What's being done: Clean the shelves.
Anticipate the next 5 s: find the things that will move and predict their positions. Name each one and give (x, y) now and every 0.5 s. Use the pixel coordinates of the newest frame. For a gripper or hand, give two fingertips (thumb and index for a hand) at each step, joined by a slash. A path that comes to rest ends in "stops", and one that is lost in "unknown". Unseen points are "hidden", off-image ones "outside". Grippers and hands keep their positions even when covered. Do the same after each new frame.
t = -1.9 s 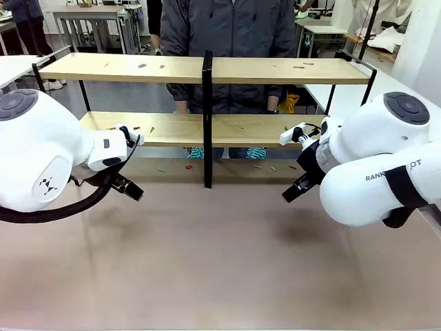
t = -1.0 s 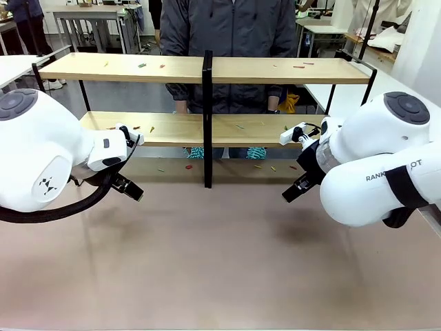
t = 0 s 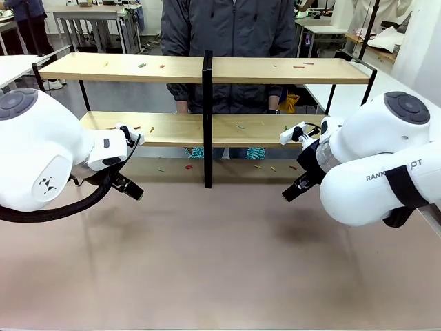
turquoise microfiber duster: (256, 143) (255, 143) (250, 130) (238, 79) (241, 20) (251, 7) (263, 5) (272, 6) (273, 15) stops
hand on the left: (192, 142)/(189, 152) (191, 142)/(189, 152) (191, 140)/(189, 150) (189, 136)/(187, 145) (188, 134)/(185, 144) stops
hand on the right: (263, 137)/(265, 147) (262, 135)/(264, 145) (258, 121)/(257, 132) (245, 73)/(241, 79) (242, 12)/(235, 14) (246, 3)/(238, 6) (252, 8)/(244, 13) (257, 12)/(249, 19) (258, 18)/(250, 24) (256, 18)/(247, 23) (254, 17)/(245, 20)
robot's left gripper: (139, 199)/(116, 183) (117, 90)/(87, 59) (111, 79)/(78, 50) (108, 75)/(69, 61) (107, 62)/(60, 57) (112, 64)/(66, 59) stops
robot's right gripper: (307, 180)/(284, 196) (376, 60)/(340, 82) (381, 62)/(345, 85) (364, 72)/(325, 86) (366, 73)/(325, 85) (364, 71)/(323, 83) (363, 68)/(322, 80) (359, 69)/(313, 75) (360, 56)/(312, 55) (349, 51)/(301, 48) (343, 52)/(296, 50)

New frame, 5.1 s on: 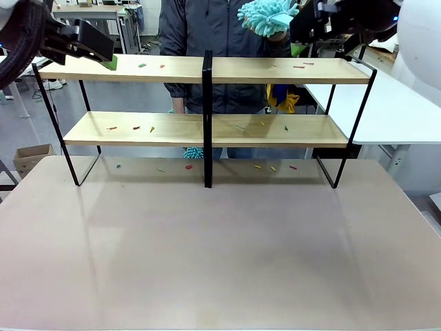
robot's right gripper: (343, 52)/(295, 50) (345, 48)/(297, 49) (355, 51)/(306, 56) (359, 60)/(311, 67) (368, 71)/(318, 80) (376, 76)/(325, 84) (376, 76)/(325, 84) (375, 75)/(325, 83) (366, 39)/(332, 20) (339, 44)/(314, 12) (297, 42)/(286, 4)

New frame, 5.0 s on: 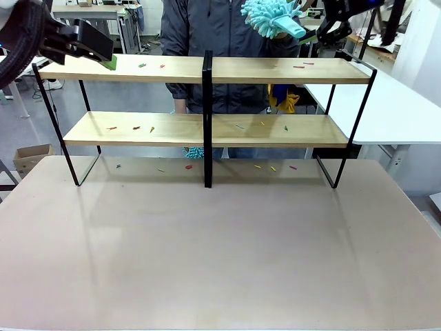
turquoise microfiber duster: (273, 17) (275, 16) (275, 15) (277, 12) (307, 14) (414, 44) (438, 34) (437, 36) (437, 36) (437, 36) (431, 50)
turquoise microfiber duster: (191, 139) (191, 139) (192, 139) (196, 140) (203, 141) (204, 141) hidden hidden (227, 130) (243, 124) (237, 122)
hand on the left: (187, 134)/(184, 143) (187, 134)/(184, 143) (188, 134)/(185, 144) (192, 135)/(189, 144) (201, 138)/(198, 147) (198, 147)/(195, 156) (201, 150)/(196, 158) (205, 142)/(199, 150) (217, 110)/(213, 120) (229, 108)/(225, 117) (235, 103)/(229, 107)
hand on the right: (256, 17)/(248, 18) (257, 15)/(249, 16) (258, 15)/(250, 16) (259, 28)/(252, 34) (262, 91)/(258, 100) (272, 140)/(275, 148) (272, 151)/(277, 158) (262, 143)/(265, 151) (233, 115)/(231, 123) (265, 123)/(265, 133) (280, 127)/(281, 137)
robot's right gripper: (297, 42)/(286, 4) (292, 37)/(285, 8) (288, 33)/(284, 19) (288, 29)/(286, 24) (321, 27)/(319, 22) outside outside outside outside outside outside

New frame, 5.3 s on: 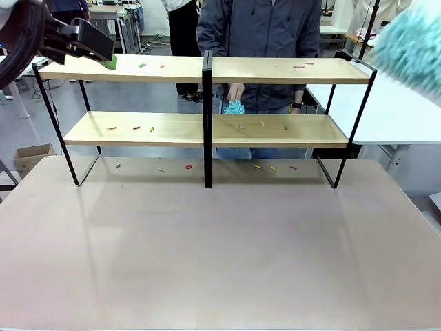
turquoise microfiber duster: (427, 59) (416, 100) (416, 100) (412, 126) (408, 122) (405, 119) (372, 126) (338, 134) (306, 134) (282, 129) (283, 128)
turquoise microfiber duster: (234, 120) (247, 139) (289, 145) (309, 148) (312, 148) (302, 132) hidden hidden hidden hidden (205, 137)
small yellow clothespin: (258, 167) (258, 167) hidden hidden (347, 170) stops
small yellow clothespin: (274, 169) (274, 169) (303, 173) hidden (345, 173) stops
small pink clothespin: (293, 168) (293, 168) hidden hidden hidden (337, 170) stops
hand on the left: (238, 99)/(232, 101) (257, 112)/(249, 116) (287, 113)/(280, 119) (298, 113)/(293, 119) (296, 113)/(289, 117) (278, 108)/(271, 116) (249, 123)/(242, 129) (219, 137)/(213, 143) (202, 148)/(196, 154) (203, 145)/(198, 152) (199, 118)/(194, 126)
hand on the right: (289, 130)/(290, 140) (289, 129)/(291, 139) (291, 129)/(292, 139) (291, 129)/(293, 139) (291, 129)/(292, 139) (289, 129)/(291, 139) (284, 135)/(287, 145) (279, 142)/(282, 151) (276, 147)/(280, 156) (278, 140)/(281, 149) (277, 127)/(279, 137)
robot's right gripper: outside outside outside outside outside outside outside outside (353, 153)/(351, 152) (321, 148)/(318, 147) (310, 151)/(307, 150)

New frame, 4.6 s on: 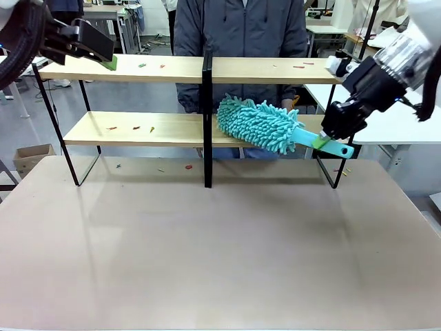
turquoise microfiber duster: (278, 129) (285, 128) (347, 126) (340, 120) (337, 145) hidden hidden hidden hidden hidden hidden
turquoise microfiber duster: hidden (205, 137) (186, 19) (159, 33) (128, 34) (100, 46) (84, 62) (178, 40) hidden hidden hidden
small green clothespin: (142, 66) (142, 66) (142, 66) (142, 66) hidden hidden (112, 209) stops
small red clothespin: (162, 66) (162, 66) (162, 66) hidden hidden hidden (83, 139) stops
hand on the left: (203, 143)/(199, 150) (198, 112)/(193, 120) (166, 8)/(163, 20) (150, 5)/(143, 15) (118, 3)/(109, 11) (90, 10)/(78, 15) (72, 17)/(58, 20) (150, 41)/(137, 48) (181, 115)/(174, 122) (184, 152)/(179, 158) (187, 140)/(183, 149)
hand on the right: (278, 137)/(282, 147) (276, 125)/(278, 135) (278, 128)/(279, 137) (267, 131)/(269, 141) (267, 132)/(268, 142) (265, 133)/(266, 142) (263, 133)/(265, 143) (262, 135)/(263, 144) (262, 141)/(263, 149) (264, 150)/(268, 157) (264, 144)/(265, 152)
robot's right gripper: (316, 149)/(314, 148) (314, 151)/(310, 150) (364, 151)/(359, 150) (359, 147)/(354, 146) (363, 161)/(359, 160) outside outside outside outside outside outside

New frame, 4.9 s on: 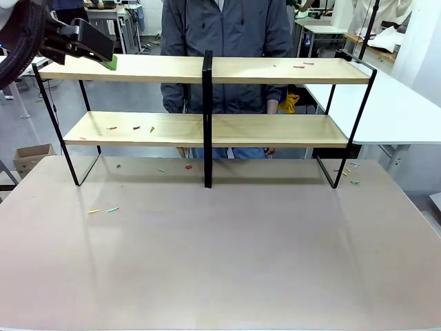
turquoise microfiber duster: hidden (393, 178) (344, 185) (296, 193) (325, 192) (389, 210) (401, 204) (342, 191) (254, 185) (234, 172) (197, 148)
turquoise microfiber duster: hidden (190, 139) (192, 135) (194, 130) (195, 144) (176, 149) (140, 150) (108, 149) (100, 145) (123, 140) (143, 142)
small red clothespin: (188, 167) (188, 167) hidden hidden hidden hidden hidden hidden hidden hidden (75, 163)
small pale green clothespin: (161, 170) (161, 170) (161, 170) (161, 170) (161, 170) hidden hidden hidden hidden hidden (94, 165)
hand on the left: (188, 148)/(184, 157) (183, 110)/(178, 121) (189, 107)/(184, 114) (195, 104)/(190, 108) (199, 110)/(192, 112) (191, 112)/(183, 115) (167, 114)/(157, 116) (146, 114)/(135, 115) (143, 114)/(131, 115) (161, 113)/(152, 116) (175, 112)/(168, 115)
hand on the right: (265, 148)/(266, 155) (258, 129)/(259, 139) (261, 127)/(261, 137) (263, 125)/(263, 135) (266, 125)/(265, 134) (265, 125)/(264, 134) (265, 125)/(264, 134) (264, 125)/(264, 134) (263, 125)/(263, 134) (262, 125)/(262, 134) outside
robot's right gripper: outside outside outside (371, 224)/(370, 227) (394, 217)/(393, 220) outside outside (435, 209)/(433, 211) (309, 214)/(306, 216) (293, 204)/(289, 206) (217, 175)/(212, 175)

